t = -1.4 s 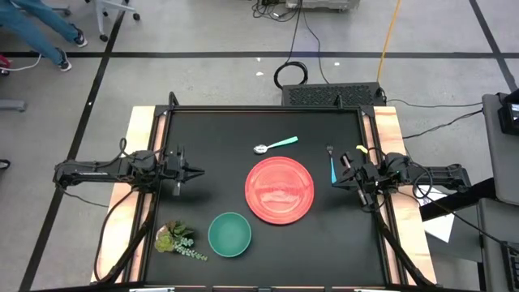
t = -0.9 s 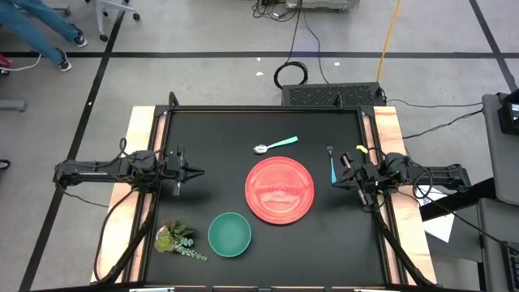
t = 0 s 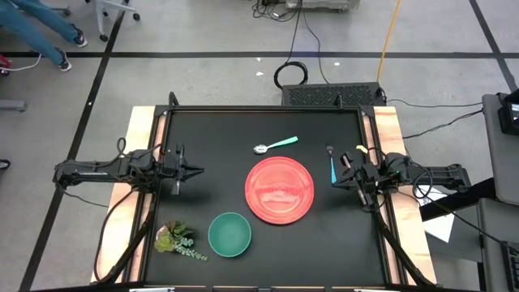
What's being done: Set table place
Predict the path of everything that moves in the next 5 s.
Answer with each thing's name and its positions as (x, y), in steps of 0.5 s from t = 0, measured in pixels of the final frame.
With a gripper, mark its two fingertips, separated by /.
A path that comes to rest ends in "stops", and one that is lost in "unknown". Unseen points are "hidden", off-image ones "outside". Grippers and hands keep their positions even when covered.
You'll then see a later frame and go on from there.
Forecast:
left gripper: (204, 171)/(204, 169) (203, 171)/(203, 169) (206, 175)/(207, 172) (212, 179)/(212, 177) (217, 195)/(218, 193) (219, 205)/(221, 203) (221, 209)/(222, 207) (226, 215)/(227, 213) (232, 217)/(234, 214) (232, 217)/(234, 215) (227, 217)/(228, 214)

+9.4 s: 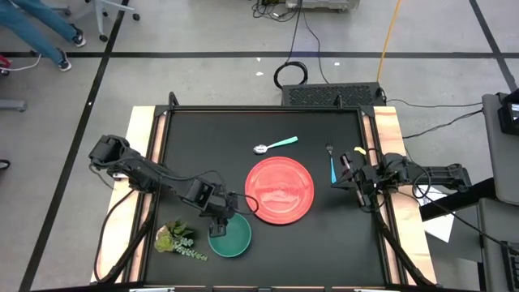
green bowl: (230, 234) (228, 235) (227, 235) (225, 235) (224, 236) (224, 234) (223, 229) (221, 223) (219, 217) (220, 209) (218, 206)
left gripper: (225, 224)/(231, 211) (225, 222)/(229, 212) (225, 220)/(228, 214) (225, 218)/(226, 215) (224, 219)/(225, 215) (224, 217)/(225, 213) (224, 210)/(225, 207) (224, 202)/(225, 199) (224, 195)/(225, 191) (222, 189)/(224, 186) (218, 186)/(219, 182)

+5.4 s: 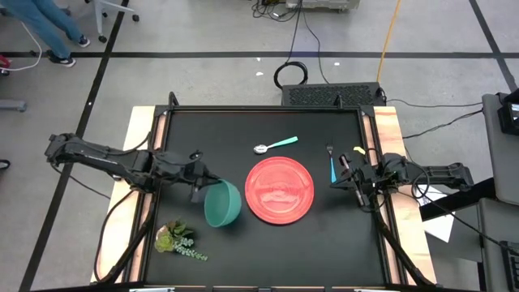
green bowl: (223, 204) (240, 195) (249, 193) (253, 183) (263, 180) (270, 184) (273, 184) (274, 185) stops
left gripper: (221, 182)/(222, 179) (237, 174)/(237, 171) (247, 173)/(247, 170) (251, 164)/(251, 161) (262, 163)/(262, 160) (270, 167)/(270, 164) (274, 168)/(274, 165) (275, 168)/(275, 165) stops

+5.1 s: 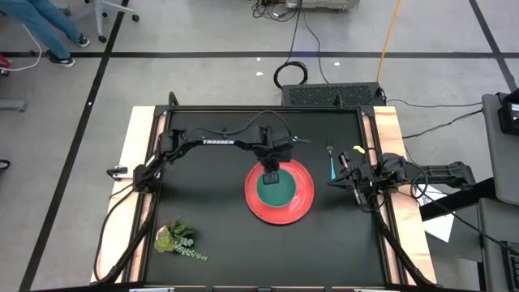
left gripper: (277, 171)/(277, 168) (277, 173)/(277, 170) (277, 171)/(277, 168) (277, 173)/(277, 170) (277, 173)/(277, 170) (277, 173)/(277, 169) (277, 179)/(277, 166) (277, 181)/(277, 164) (275, 178)/(276, 161) (273, 172)/(273, 155) (280, 171)/(281, 154)

